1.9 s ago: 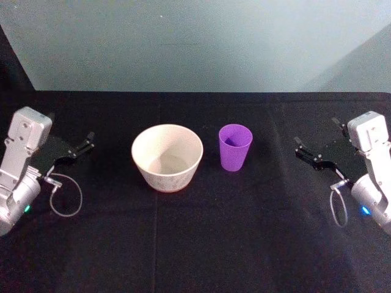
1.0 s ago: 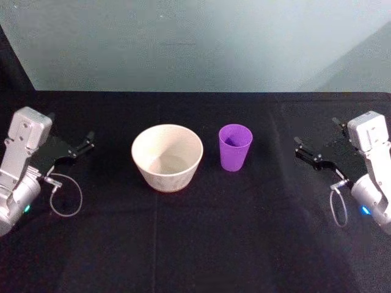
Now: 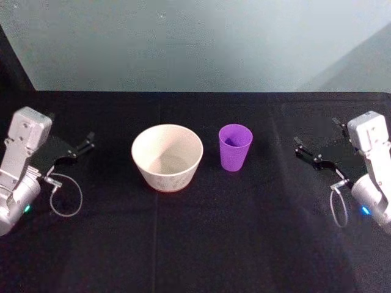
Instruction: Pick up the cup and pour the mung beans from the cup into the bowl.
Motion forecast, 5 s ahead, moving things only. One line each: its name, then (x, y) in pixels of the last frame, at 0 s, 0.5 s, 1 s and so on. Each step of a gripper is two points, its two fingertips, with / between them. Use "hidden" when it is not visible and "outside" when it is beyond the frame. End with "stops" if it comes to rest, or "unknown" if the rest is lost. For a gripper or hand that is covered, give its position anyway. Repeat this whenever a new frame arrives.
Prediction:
purple cup: (235, 146) (235, 146) (235, 146) (235, 146) (235, 146) (235, 146) (234, 146) (234, 142) (241, 123) (244, 117) (243, 118)
robot's right gripper: (297, 142)/(332, 123) (288, 154)/(321, 133) (253, 169)/(283, 147) (233, 162)/(260, 141) (223, 156)/(249, 136) (218, 154)/(244, 135) (216, 153)/(241, 134) (218, 146)/(237, 131) (224, 126)/(244, 110) (227, 120)/(247, 104) (226, 121)/(247, 105)

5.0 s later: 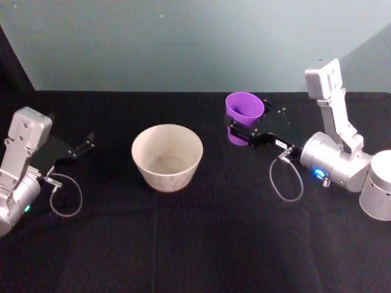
purple cup: (243, 118) (243, 118) (243, 118) (243, 118) (243, 118) (243, 118) (243, 118) (243, 118) (243, 118) (243, 118) (220, 116)
robot's right gripper: (226, 121)/(247, 105) (226, 121)/(247, 105) (226, 121)/(247, 105) (226, 121)/(247, 105) (226, 121)/(247, 105) (226, 121)/(247, 105) (226, 121)/(247, 105) (226, 121)/(247, 105) (226, 121)/(247, 105) (226, 121)/(247, 105) (210, 124)/(229, 103)

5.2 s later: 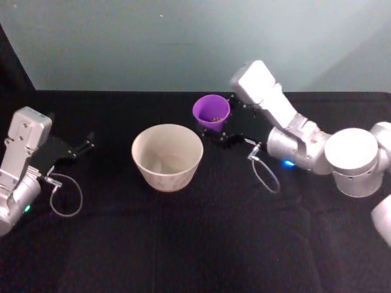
purple cup: (211, 116) (198, 119) (196, 119) (193, 120) (190, 121) (187, 123) stops
green mung beans: (216, 125) hidden hidden hidden hidden hidden (185, 129) (184, 131) (182, 132) (180, 134) (176, 141)
robot's right gripper: (200, 128)/(217, 104) (192, 132)/(203, 105) (188, 134)/(193, 105) (185, 135)/(185, 107) (183, 135)/(181, 107) (183, 139)/(176, 112) (183, 137)/(175, 112) stops

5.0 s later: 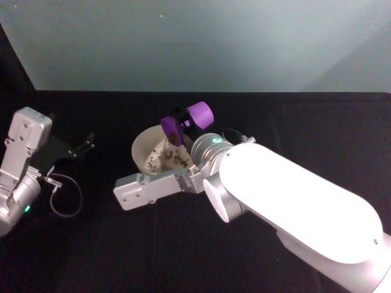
purple cup: (186, 123) (186, 121) (185, 120) (185, 119) (185, 117) (185, 116) (183, 114) (185, 109) (205, 108) (229, 109) (238, 118)
green mung beans: (176, 141) (172, 151) (170, 157) (169, 161) stops
robot's right gripper: (184, 137)/(173, 113) (183, 136)/(171, 112) (184, 135)/(171, 111) (184, 132)/(170, 110) (183, 131)/(168, 109) (184, 130)/(168, 108) (183, 128)/(165, 108) (179, 122)/(171, 96) (198, 109)/(211, 81) (221, 104)/(244, 85) (221, 126)/(242, 113)

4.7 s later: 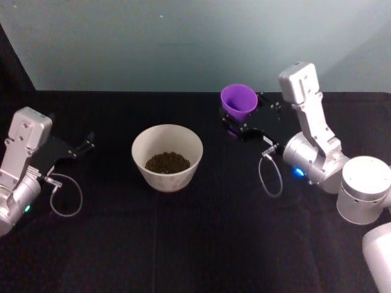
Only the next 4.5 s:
purple cup: (238, 109) (237, 123) (237, 137) (237, 145) stops
robot's right gripper: (221, 113)/(244, 97) (221, 130)/(241, 118) (220, 141)/(240, 128) (220, 144)/(243, 128) (220, 135)/(249, 116) (242, 99)/(275, 81) (268, 112)/(301, 99) (272, 124)/(305, 112) stops

